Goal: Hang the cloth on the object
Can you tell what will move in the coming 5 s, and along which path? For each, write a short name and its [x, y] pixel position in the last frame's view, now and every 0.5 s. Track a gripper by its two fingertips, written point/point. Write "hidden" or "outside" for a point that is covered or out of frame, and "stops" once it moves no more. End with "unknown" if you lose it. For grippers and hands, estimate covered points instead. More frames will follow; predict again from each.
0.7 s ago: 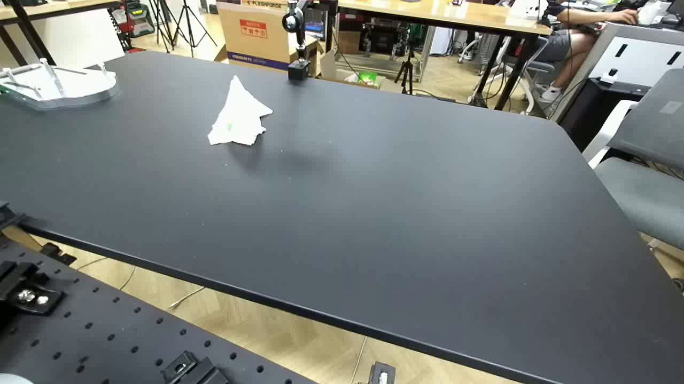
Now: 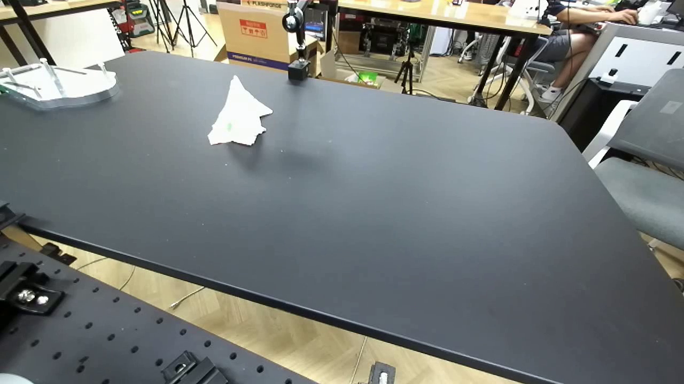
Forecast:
white cloth: [238, 115] [238, 115] [238, 115] [238, 115] [238, 115] [238, 115] [238, 115] [249, 73] [252, 16] hidden [301, 4]
black two-finger gripper: outside outside outside [205, 69]/[257, 75] [200, 85]/[248, 86] [220, 96]/[251, 95] [233, 84]/[243, 85] [236, 32]/[246, 33] outside outside outside

